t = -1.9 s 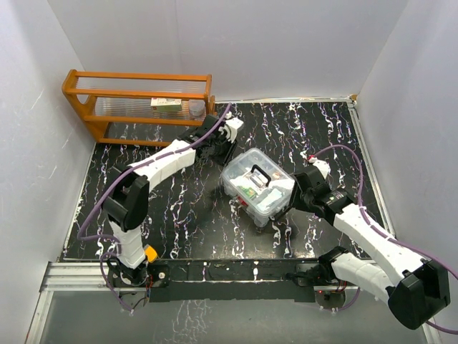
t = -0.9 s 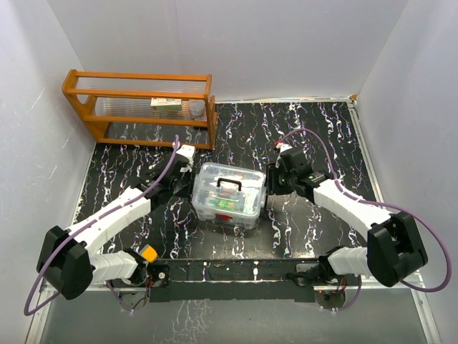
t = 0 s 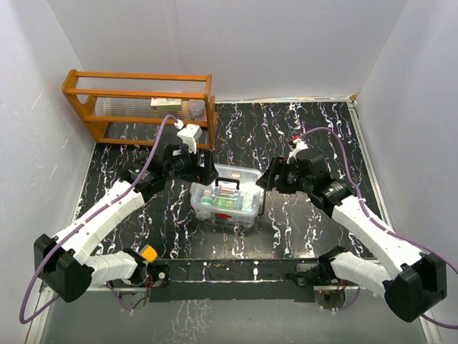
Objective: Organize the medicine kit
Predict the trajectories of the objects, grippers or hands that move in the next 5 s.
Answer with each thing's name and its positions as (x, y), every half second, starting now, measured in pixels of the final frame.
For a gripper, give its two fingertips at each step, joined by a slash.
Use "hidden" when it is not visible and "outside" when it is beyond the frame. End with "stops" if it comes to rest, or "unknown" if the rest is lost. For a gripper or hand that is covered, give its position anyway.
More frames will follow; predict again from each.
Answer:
clear plastic medicine box: (227, 194) (227, 194) (218, 191) (215, 190) stops
robot's left gripper: (195, 167)/(218, 173) (187, 179)/(210, 183) (181, 175)/(196, 174) (176, 172)/(198, 172) (197, 163)/(218, 175) (206, 166)/(221, 180) stops
robot's right gripper: (257, 182)/(271, 184) (252, 188)/(262, 192) (242, 181)/(249, 184) (245, 177)/(260, 182) (246, 181)/(261, 188) (246, 182)/(260, 190) (244, 182)/(257, 190) (241, 182)/(251, 191) (247, 180)/(253, 185) (245, 181)/(251, 184) (246, 181)/(250, 182)

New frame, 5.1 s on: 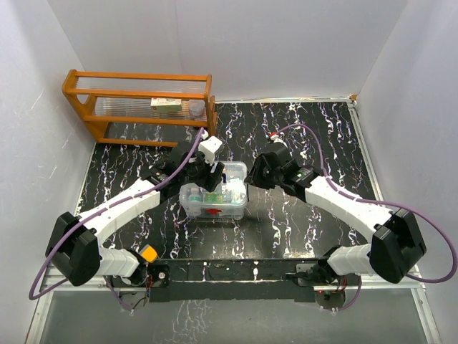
robot's left gripper: (206, 169)/(220, 180) (203, 171)/(218, 183) (193, 170)/(210, 182) (166, 169)/(184, 168) (160, 174)/(184, 168) (166, 182)/(184, 170) (176, 189)/(190, 177) (175, 190)/(186, 182) (179, 194)/(187, 190) (179, 195)/(185, 192) (177, 197)/(185, 193)
robot's right gripper: (245, 180)/(249, 181) (242, 179)/(251, 181) (236, 166)/(247, 166) (224, 173)/(233, 171) (219, 180)/(232, 173) (205, 180)/(222, 170) (201, 185)/(220, 174) (199, 184)/(219, 173) stops

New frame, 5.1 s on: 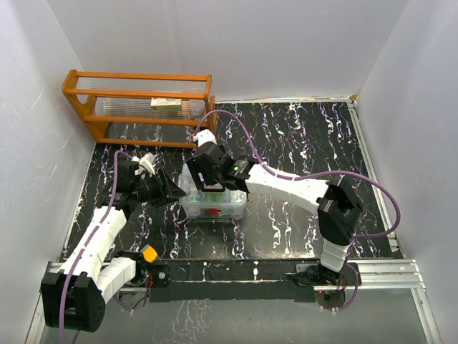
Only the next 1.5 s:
robot's left gripper: (177, 198)/(185, 194) (176, 199)/(183, 195) (145, 169)/(169, 164) (123, 165)/(151, 163)
robot's right gripper: (198, 181)/(217, 172) (197, 180)/(216, 171) (216, 162)/(241, 154) (289, 153)/(323, 154)

